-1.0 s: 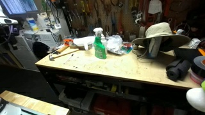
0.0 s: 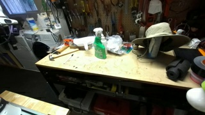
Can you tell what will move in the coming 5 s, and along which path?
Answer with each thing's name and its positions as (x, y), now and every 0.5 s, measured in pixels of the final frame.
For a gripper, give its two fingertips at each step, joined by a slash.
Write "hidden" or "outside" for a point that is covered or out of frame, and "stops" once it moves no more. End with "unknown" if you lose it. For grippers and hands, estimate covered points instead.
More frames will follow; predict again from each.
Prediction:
gripper: (17, 50)/(10, 50) (19, 50)/(13, 50) (32, 59)/(26, 57) (52, 55)/(45, 52) (60, 64)/(53, 59) (60, 66)/(54, 60) (65, 59)/(57, 56) (68, 53)/(60, 52) (70, 55)/(63, 54) (71, 57)/(65, 56) (71, 57)/(67, 57)

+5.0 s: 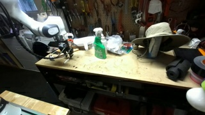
white pen with black cap: (68, 59) (69, 59) (69, 58) (65, 54) (59, 43) (59, 40) (59, 43) (60, 46) (60, 49) (59, 49) (59, 50)
gripper: (71, 57)/(67, 57) (72, 57)/(69, 57) (71, 56)/(70, 56) (68, 53)/(67, 52) (59, 45)/(59, 45) (59, 43)/(58, 43) (61, 46)/(61, 45) (63, 47)/(62, 47) (64, 48)/(63, 47) (66, 47)/(62, 45) (65, 46)/(58, 44)

